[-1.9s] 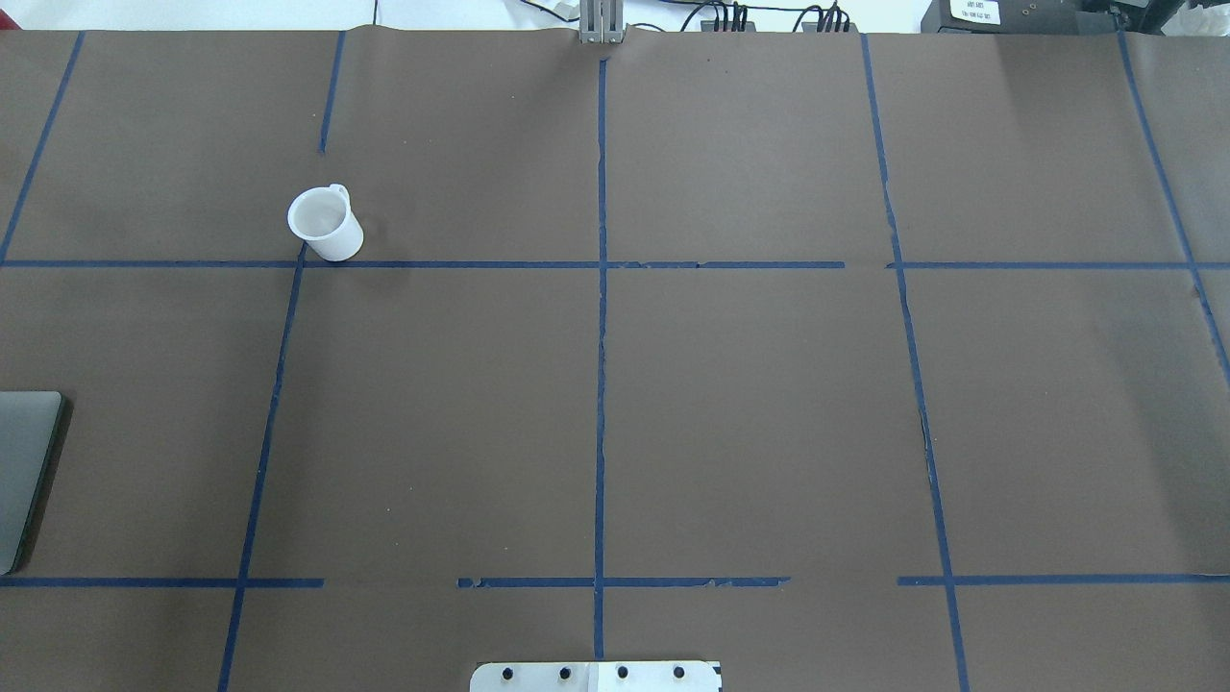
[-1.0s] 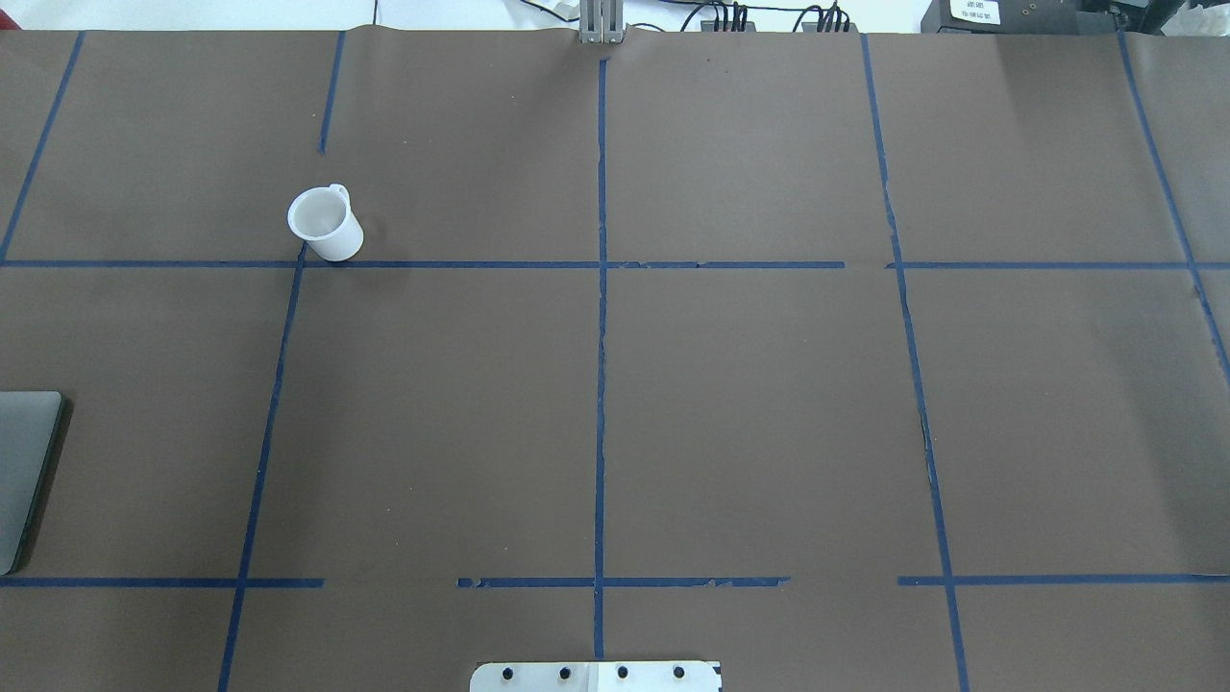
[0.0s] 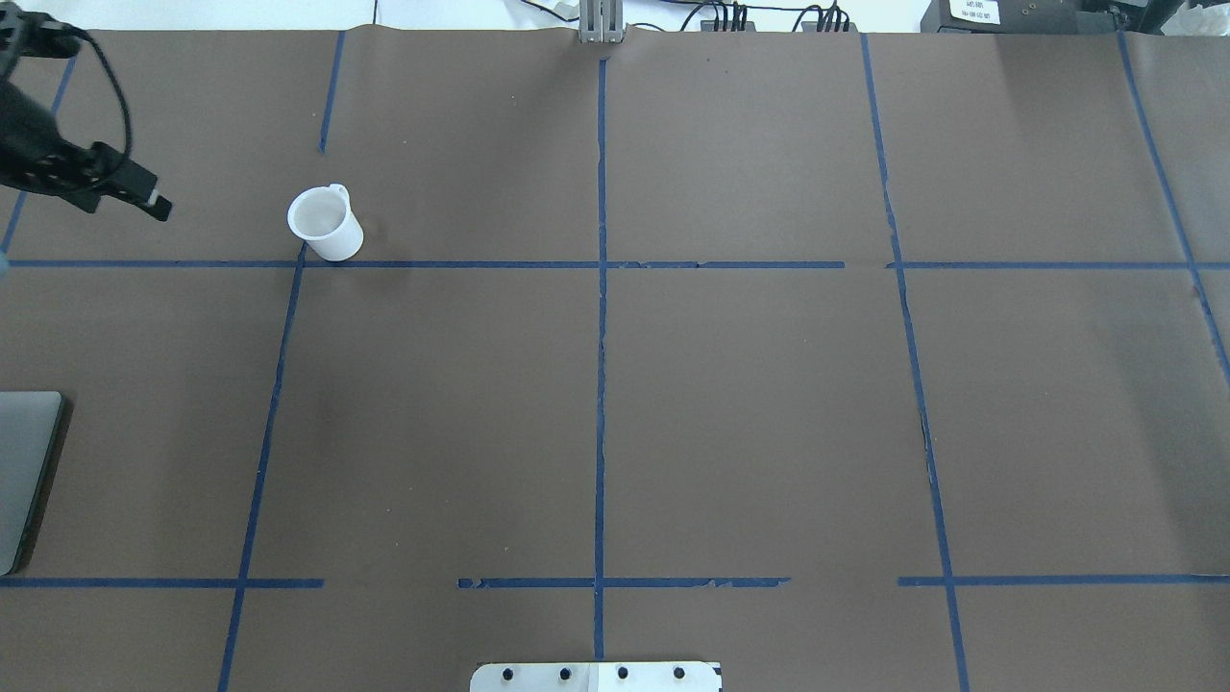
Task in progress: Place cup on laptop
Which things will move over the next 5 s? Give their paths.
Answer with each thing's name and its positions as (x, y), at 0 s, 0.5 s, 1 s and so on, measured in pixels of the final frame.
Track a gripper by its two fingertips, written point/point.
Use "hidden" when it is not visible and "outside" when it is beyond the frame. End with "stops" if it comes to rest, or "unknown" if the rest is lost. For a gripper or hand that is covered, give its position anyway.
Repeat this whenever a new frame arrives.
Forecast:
white cup: (327, 223) (327, 223) (327, 223) (327, 223) (296, 216) (251, 207) (227, 202) hidden hidden hidden hidden
black robot gripper: (90, 210)/(163, 215) (216, 159)/(291, 168) (288, 159)/(358, 165) (311, 183)/(365, 190) (293, 185)/(333, 191) (255, 177)/(284, 182) (234, 173)/(258, 177) outside outside outside outside

